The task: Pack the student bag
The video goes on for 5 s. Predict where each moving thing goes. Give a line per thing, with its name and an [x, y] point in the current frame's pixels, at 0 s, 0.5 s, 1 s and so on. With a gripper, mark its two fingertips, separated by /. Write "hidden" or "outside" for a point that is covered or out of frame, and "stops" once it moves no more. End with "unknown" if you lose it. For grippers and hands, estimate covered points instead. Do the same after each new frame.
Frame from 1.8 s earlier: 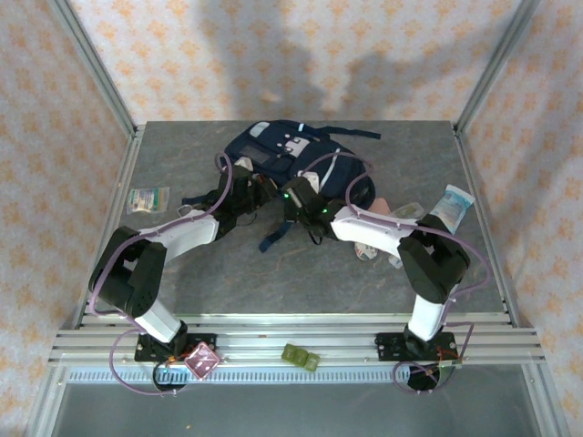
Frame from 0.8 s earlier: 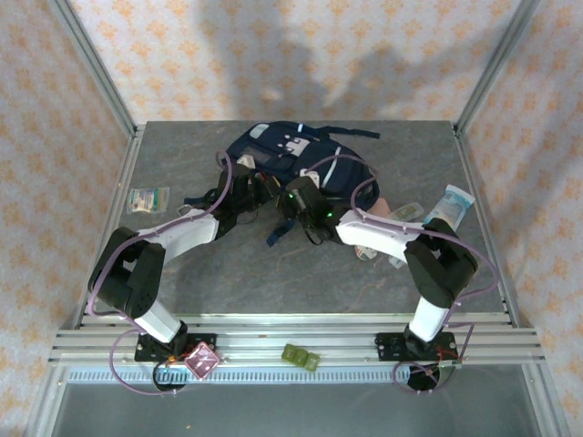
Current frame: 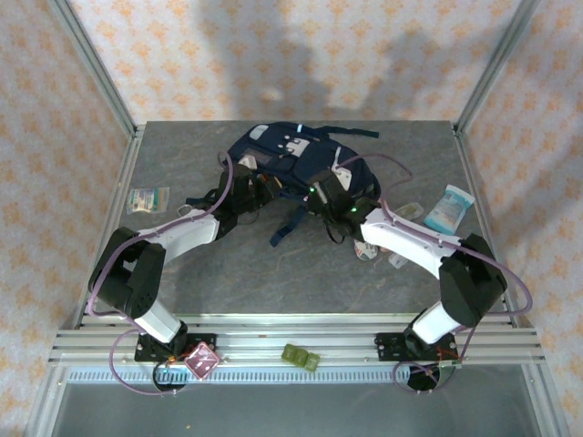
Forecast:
right gripper: [307, 196]/[308, 202] [302, 191]/[301, 202] [300, 191]/[299, 204] [297, 189]/[295, 202] [294, 187]/[291, 199] [296, 187]/[293, 197] [300, 187]/[297, 195] [296, 184]/[292, 193] [294, 179]/[289, 190] [297, 179]/[293, 189] [300, 186]/[296, 194]

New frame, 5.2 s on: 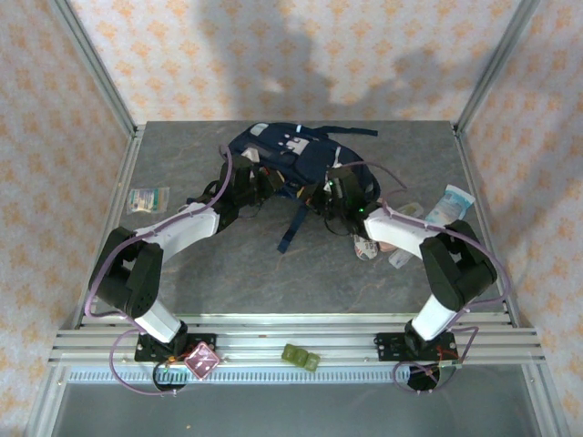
navy blue backpack: [303, 165] [303, 165] [302, 164] [298, 165] [294, 165] [289, 167] [282, 169] [279, 170] [278, 170] [276, 169] [273, 169]
left gripper: [282, 178]/[279, 182] [283, 177]/[280, 181] [284, 176]/[281, 180] [278, 176]/[274, 181] [271, 176]/[267, 181] [265, 176]/[263, 182] [259, 176]/[263, 185] [272, 196]/[279, 207] [281, 205]/[286, 214] [272, 211]/[274, 215] [262, 208]/[264, 213]
right gripper: [301, 188]/[297, 196] [292, 184]/[289, 194] [289, 194]/[288, 203] [303, 201]/[302, 209] [318, 208]/[315, 215] [320, 214]/[318, 221] [304, 219]/[303, 226] [297, 221]/[296, 229] [298, 221]/[297, 228] [308, 218]/[306, 224] [300, 214]/[299, 220]

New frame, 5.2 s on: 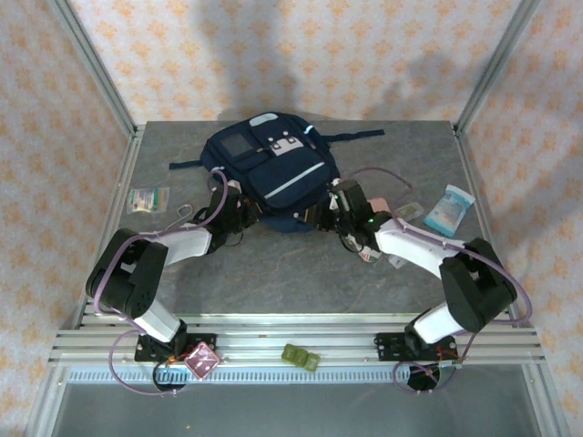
left gripper: [259, 208]/[261, 212] [259, 207]/[261, 211] [257, 206]/[259, 210] [257, 206]/[259, 210] [257, 206]/[259, 210] [258, 206]/[260, 210] [261, 202]/[263, 207] [257, 197]/[259, 203] [252, 192]/[258, 204] [264, 212]/[268, 221] [263, 215]/[267, 222]
right gripper: [297, 213]/[297, 218] [294, 209]/[293, 219] [290, 211]/[290, 220] [288, 215]/[288, 225] [284, 220]/[284, 229] [288, 219]/[289, 229] [298, 213]/[298, 221] [285, 226]/[287, 233] [268, 229]/[270, 235] stops

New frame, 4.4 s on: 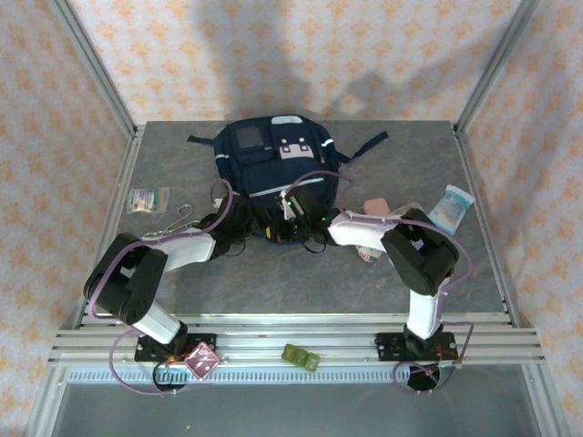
left gripper: [264, 211]/[269, 221] [263, 214]/[267, 222] [262, 217]/[265, 223] [261, 219]/[264, 224] [260, 214]/[265, 221] [259, 211]/[264, 219] [255, 210]/[261, 219] [251, 215]/[255, 222] [249, 216]/[252, 222] [249, 214]/[252, 219] [250, 211]/[252, 216]
right gripper: [267, 229]/[269, 236] [269, 230]/[270, 237] [270, 231]/[272, 238] [272, 230]/[274, 239] [276, 226]/[278, 237] [278, 225]/[280, 236] [270, 232]/[272, 243] [268, 233]/[270, 244] [266, 229]/[267, 240] [262, 224]/[262, 232] [258, 218]/[258, 225]

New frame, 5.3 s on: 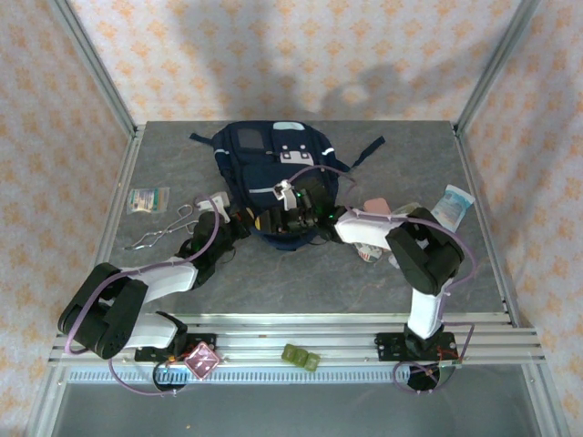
navy blue backpack: [275, 180] [275, 180] [276, 180] [276, 181] [275, 185] [274, 187] [274, 188] [274, 188] [274, 188] [277, 185] [288, 177]
left gripper: [251, 211]/[253, 216] [250, 210]/[252, 215] [251, 208]/[253, 213] [252, 208]/[256, 214] [248, 227]/[251, 233] [245, 239]/[249, 245] [244, 238]/[249, 244] [243, 232]/[248, 240] [241, 224]/[248, 233] [244, 212]/[249, 219] [251, 198]/[254, 202]
right gripper: [256, 219]/[256, 227] [255, 222]/[257, 229] [295, 220]/[294, 229] [278, 232]/[278, 242] [271, 219]/[270, 230] [264, 222]/[264, 233] [259, 238]/[261, 247] [259, 239]/[261, 249] [261, 232]/[263, 243] [271, 225]/[272, 237] [276, 232]/[277, 242]

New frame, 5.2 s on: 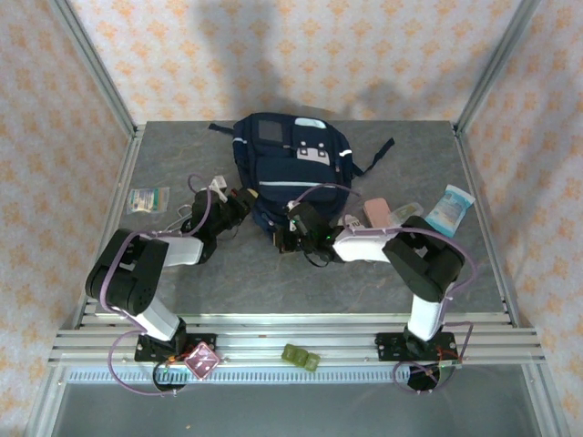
right gripper: [274, 233]/[275, 244] [272, 229]/[272, 238] [266, 218]/[266, 227] [259, 207]/[259, 216] [264, 225]/[267, 234] [273, 205]/[274, 218] [263, 203]/[265, 217] [279, 203]/[281, 217] [286, 203]/[287, 217] [285, 208]/[285, 220] [286, 222]/[286, 231]

